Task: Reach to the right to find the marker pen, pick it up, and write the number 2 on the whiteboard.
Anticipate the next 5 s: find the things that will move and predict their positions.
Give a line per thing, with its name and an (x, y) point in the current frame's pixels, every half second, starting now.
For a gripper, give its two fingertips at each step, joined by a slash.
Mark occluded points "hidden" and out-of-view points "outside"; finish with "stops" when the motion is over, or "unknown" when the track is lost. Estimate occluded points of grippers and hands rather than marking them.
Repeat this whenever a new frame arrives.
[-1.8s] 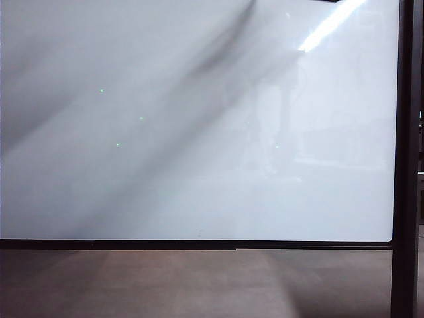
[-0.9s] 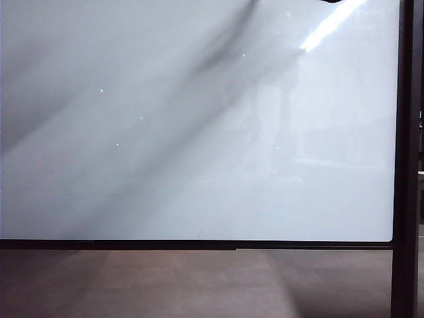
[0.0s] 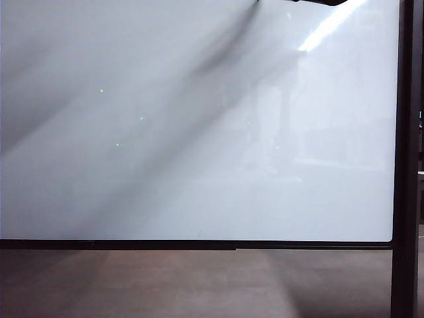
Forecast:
marker pen: hidden (278, 6) (279, 4) (281, 3) (279, 7) (279, 7) (284, 7) (290, 7) hidden hidden hidden
right gripper: outside (280, 3)/(286, 7) outside outside (282, 3)/(288, 6) (282, 3)/(288, 7) (285, 4)/(292, 7) (290, 5)/(297, 7) outside outside outside

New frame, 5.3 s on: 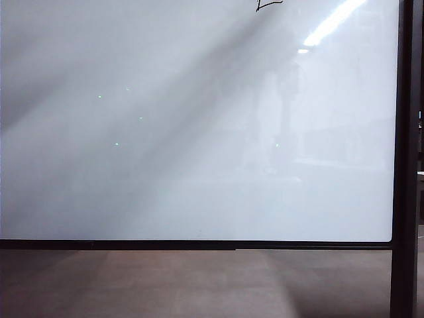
right gripper: outside outside outside outside outside (400, 43)/(397, 44) (399, 45)/(397, 46) (399, 45)/(397, 46) (399, 45)/(397, 45) (399, 45)/(397, 46) (405, 50)/(403, 50)

